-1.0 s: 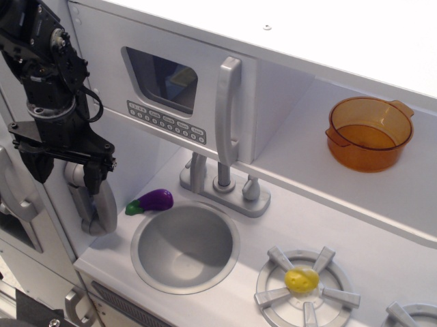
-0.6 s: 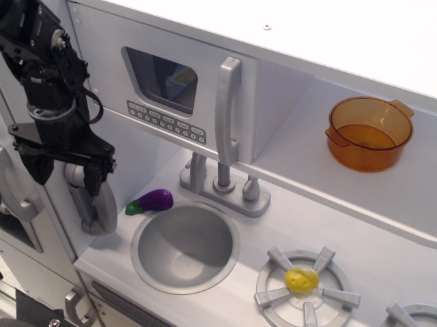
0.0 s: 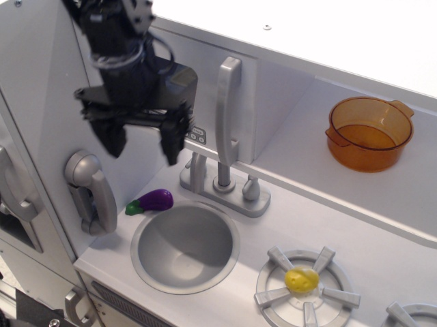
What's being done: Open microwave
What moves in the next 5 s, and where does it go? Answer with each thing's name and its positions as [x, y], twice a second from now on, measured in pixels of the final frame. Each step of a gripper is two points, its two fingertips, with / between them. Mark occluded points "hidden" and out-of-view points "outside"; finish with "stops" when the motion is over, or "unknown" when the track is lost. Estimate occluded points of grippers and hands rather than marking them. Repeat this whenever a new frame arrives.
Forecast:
white microwave door with gray handle: [171, 84] [171, 84] [171, 84] [171, 84] [171, 84] [158, 98] [156, 101] [156, 101] [156, 101] [156, 101] [137, 112]
black robot gripper: [115, 157]/[172, 165] [170, 143]/[226, 151] [186, 124]/[243, 131] [207, 118]/[241, 122] [211, 117]/[234, 121] [156, 138]/[185, 146] [95, 167]/[150, 189] [187, 174]/[251, 197] [251, 131]/[317, 144] [222, 100]/[279, 111] [183, 123]/[236, 140]

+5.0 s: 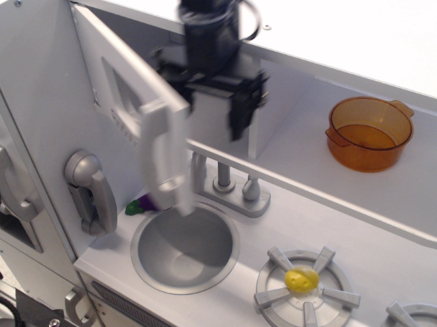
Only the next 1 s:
white microwave door with gray handle: [137, 112] [68, 137] [41, 142]
black robot gripper: [183, 123]/[236, 140] [96, 148]/[147, 170] [61, 155]/[113, 175]

